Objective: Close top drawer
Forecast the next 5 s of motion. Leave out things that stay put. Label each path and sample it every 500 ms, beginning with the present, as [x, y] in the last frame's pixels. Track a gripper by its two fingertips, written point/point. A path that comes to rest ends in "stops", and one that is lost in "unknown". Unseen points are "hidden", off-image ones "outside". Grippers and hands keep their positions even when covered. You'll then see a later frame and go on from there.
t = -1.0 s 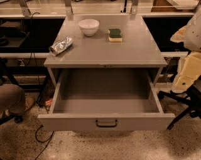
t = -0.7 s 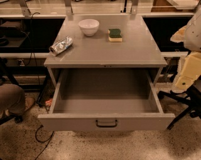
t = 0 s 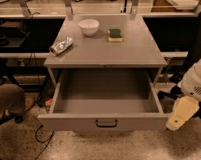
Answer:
gray drawer with black handle: [106, 101] [106, 101] [106, 101] [106, 101] [106, 101] [106, 100] [106, 98] [106, 96] [106, 93] [105, 91] [105, 88]
robot gripper: [171, 128]/[178, 85] [164, 150]/[169, 129] [163, 154]/[167, 133] [161, 152]/[165, 134] [158, 146]/[159, 136] [155, 137]/[153, 133] [150, 126]/[148, 122] [148, 124]/[146, 119] [144, 117]/[142, 113] [140, 108]/[138, 103] [136, 100]/[134, 96]

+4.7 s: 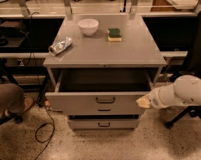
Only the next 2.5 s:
gray drawer with black handle: [105, 89] [105, 87] [105, 84] [104, 83] stops
robot gripper: [139, 105]/[136, 101] [135, 98]/[133, 93] [132, 94]/[131, 89] [129, 90]/[128, 86] stops

